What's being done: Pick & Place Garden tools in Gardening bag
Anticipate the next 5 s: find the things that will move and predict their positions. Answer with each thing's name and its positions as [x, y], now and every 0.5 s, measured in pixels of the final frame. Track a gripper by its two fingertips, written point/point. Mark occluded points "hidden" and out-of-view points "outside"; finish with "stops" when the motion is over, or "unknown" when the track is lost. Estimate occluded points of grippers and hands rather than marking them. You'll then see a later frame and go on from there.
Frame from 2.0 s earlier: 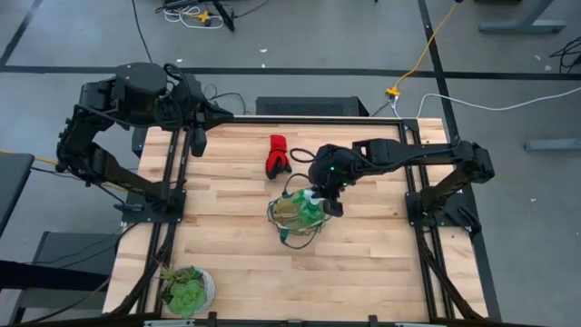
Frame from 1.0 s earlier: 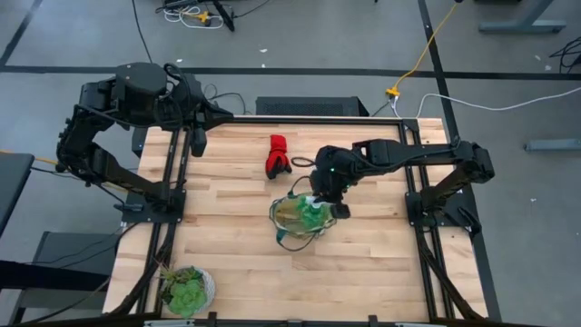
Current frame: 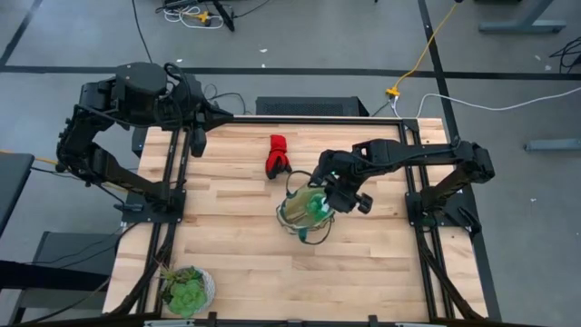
robot's right gripper: [330, 205]/[327, 204] [331, 206]/[325, 201] [331, 209]/[322, 199] [326, 189]/[321, 178] [324, 174]/[323, 167] [325, 166]/[325, 166] [325, 156]/[325, 155] [335, 154]/[335, 154] [343, 163]/[343, 163] [351, 180]/[351, 180] [359, 185]/[359, 185]

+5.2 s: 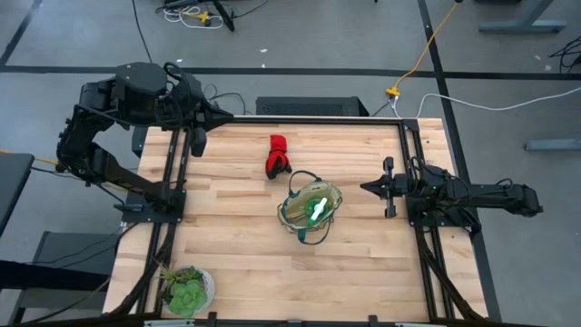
robot's left gripper: [233, 117]/[234, 119] [233, 117]/[234, 119] [233, 117]/[234, 119] [233, 117]/[234, 119] [233, 117]/[234, 119] [233, 117]/[234, 119] [235, 115]/[236, 117] [241, 111]/[241, 112] [252, 104]/[253, 105] [262, 109]/[263, 110] [262, 110]/[264, 112]

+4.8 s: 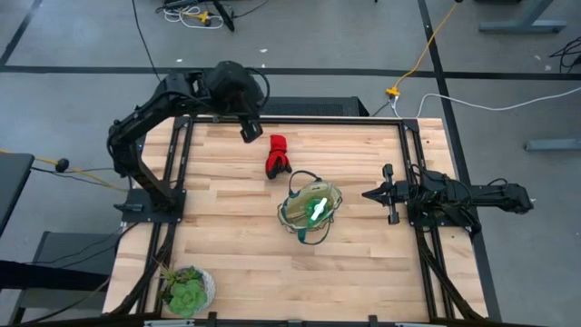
robot's left gripper: [262, 109]/[262, 111] [262, 110]/[267, 117] [261, 110]/[274, 118] [260, 114]/[274, 122] [268, 134]/[282, 140] [276, 145]/[290, 150] [281, 153]/[294, 159] [281, 158]/[293, 164] [277, 166]/[289, 172] [281, 166]/[290, 170] [283, 167]/[288, 169]

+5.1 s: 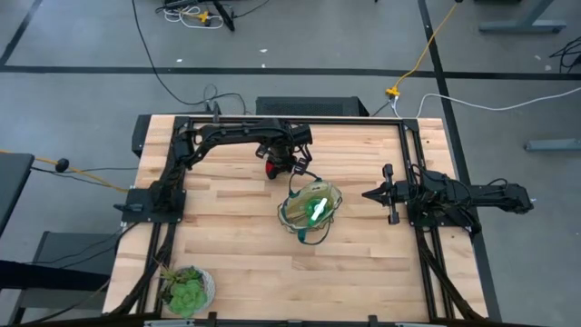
red and black gloves: [278, 159] [278, 161] [285, 170] [274, 165] [272, 165] [278, 170] [283, 177] [281, 188] [281, 198] [290, 201] [296, 204]
robot's left gripper: [283, 168]/[288, 169] [284, 169]/[285, 169] [283, 166]/[283, 167] [276, 159]/[276, 160] [272, 157]/[272, 158] [277, 162]/[278, 162] [278, 167]/[278, 167] [276, 176]/[276, 176] [278, 186]/[278, 186] [289, 192]/[289, 193] [298, 195]/[297, 195]

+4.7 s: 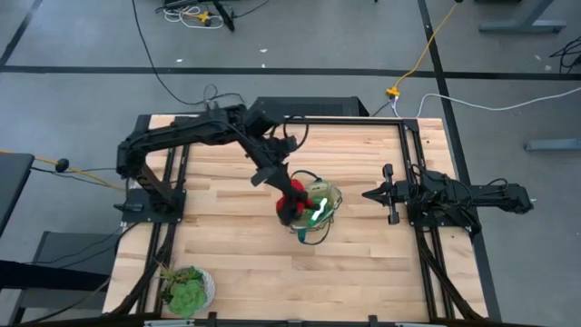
red and black gloves: [294, 203] [297, 205] [300, 213] [303, 221] [302, 219] [301, 218] [302, 217] [303, 215] [299, 208] [286, 191] [274, 169]
robot's left gripper: [293, 194]/[293, 194] [298, 196]/[298, 196] [300, 210]/[299, 210] [302, 215]/[302, 216] [300, 212]/[300, 213] [300, 214]/[300, 214] [297, 218]/[297, 218] [301, 210]/[301, 210] [297, 201]/[297, 202] [280, 186]/[280, 187] [268, 164]/[269, 164]

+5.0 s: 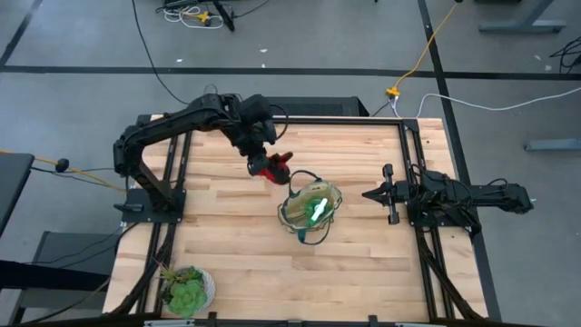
red and black gloves: [274, 169] [265, 175] [256, 180] stops
robot's left gripper: [268, 164]/[269, 164] [257, 171]/[257, 172] [245, 175]/[245, 176] [249, 181]/[249, 182] [251, 177]/[253, 186] [260, 171]/[257, 185] [277, 172]/[271, 185] [275, 174]/[270, 186] [275, 175]/[271, 184] [274, 177]/[272, 181] [273, 180]/[273, 180]

